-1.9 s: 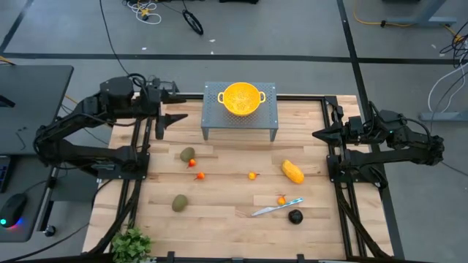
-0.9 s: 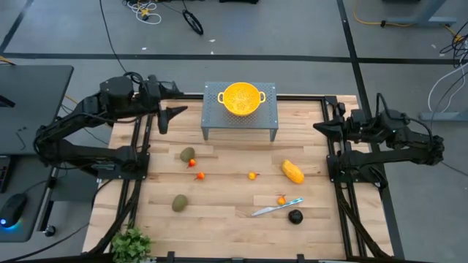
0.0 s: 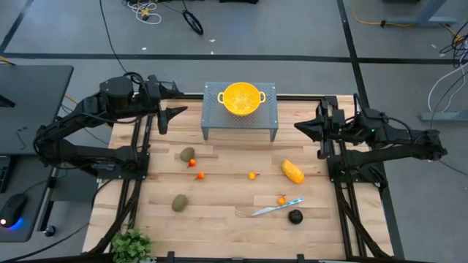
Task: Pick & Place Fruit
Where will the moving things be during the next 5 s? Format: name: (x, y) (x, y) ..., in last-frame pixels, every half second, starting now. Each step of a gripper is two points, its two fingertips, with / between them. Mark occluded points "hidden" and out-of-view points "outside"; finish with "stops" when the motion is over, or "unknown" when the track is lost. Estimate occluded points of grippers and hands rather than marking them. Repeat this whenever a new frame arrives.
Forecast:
robot's right gripper: (294, 125)/(294, 124) (287, 122)/(287, 121) (272, 129)/(272, 128) (265, 136)/(265, 135) (260, 147)/(260, 146) (259, 153)/(259, 143) (258, 157)/(257, 144) (253, 170)/(251, 158) (250, 176)/(248, 165) (250, 180)/(248, 170) (252, 183)/(249, 173)

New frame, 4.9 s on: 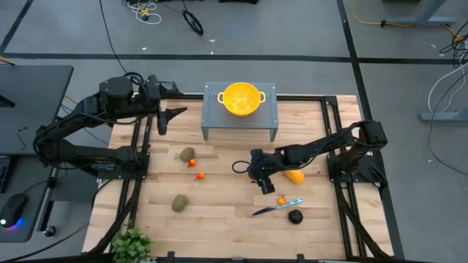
small yellow pepper: (252, 175) hidden hidden hidden hidden (249, 169) (248, 158) (248, 138) (249, 123) (252, 96) (253, 93)
robot's right gripper: (251, 183)/(248, 173) (251, 181)/(249, 171) (252, 182)/(249, 172) (252, 181)/(249, 173) (251, 180)/(249, 173) (248, 171)/(247, 164) (245, 164)/(244, 156) (246, 140)/(247, 132) (245, 127)/(247, 119) (248, 99)/(251, 92) (248, 96)/(252, 89)

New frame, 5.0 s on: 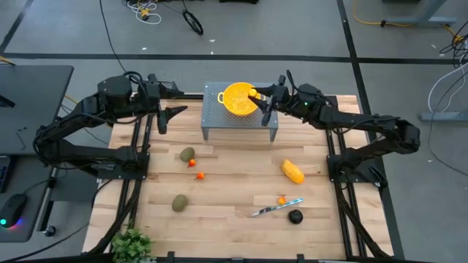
small yellow pepper: (253, 93) (245, 98) (243, 101) (241, 103) (239, 106) (242, 106) stops
robot's right gripper: (248, 96)/(252, 89) (241, 102)/(244, 95) (241, 102)/(244, 95) (242, 99)/(248, 90) (242, 100)/(248, 89) (244, 100)/(250, 89) (243, 112)/(247, 99) (240, 134)/(242, 120) (244, 159)/(243, 145) (259, 187)/(254, 174) (277, 197)/(270, 185)

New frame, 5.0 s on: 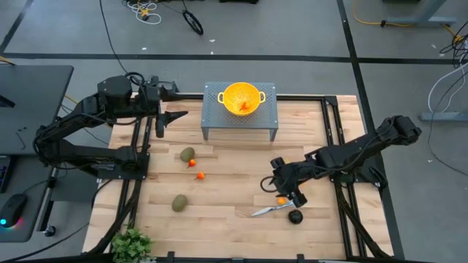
robot's right gripper: (277, 197)/(270, 185) (279, 203)/(272, 192) (284, 205)/(275, 195) (288, 202)/(277, 196) (285, 204)/(275, 197) (286, 204)/(275, 197) (284, 204)/(274, 197) (283, 203)/(275, 197) (282, 202)/(276, 198) (282, 202)/(276, 198) (278, 200)/(272, 195)

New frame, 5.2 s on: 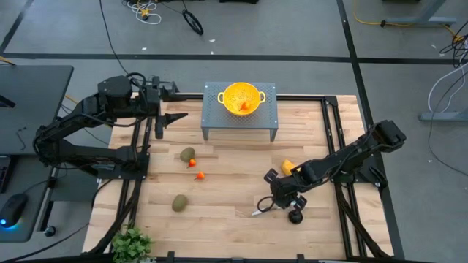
small orange pepper: hidden hidden (251, 172) (249, 159) (246, 138) (242, 118) (241, 109) (242, 99) (245, 87) (246, 86) (242, 91)
robot's right gripper: (277, 199)/(272, 194) (266, 189)/(262, 184) (255, 177)/(252, 171) (244, 162)/(243, 155) (242, 137)/(242, 129) (238, 122)/(240, 114) (236, 111)/(239, 104) (237, 101)/(241, 95) (241, 88)/(244, 83) (243, 88)/(246, 83) (237, 94)/(240, 89)

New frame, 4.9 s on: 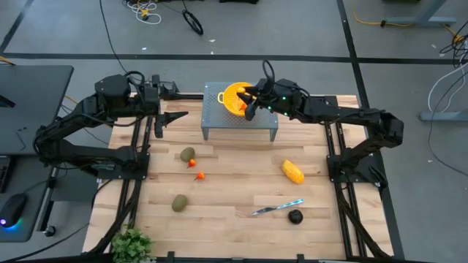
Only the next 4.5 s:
small orange pepper: (241, 91) (245, 91) (247, 91) (241, 105) (237, 104) stops
robot's right gripper: (237, 93)/(241, 88) (239, 97)/(243, 92) (243, 93)/(248, 88) (242, 94)/(248, 88) (243, 94)/(249, 88) (247, 86)/(252, 80) (248, 84)/(252, 81) (243, 105)/(245, 101) (244, 121)/(245, 116) (265, 119)/(265, 115)

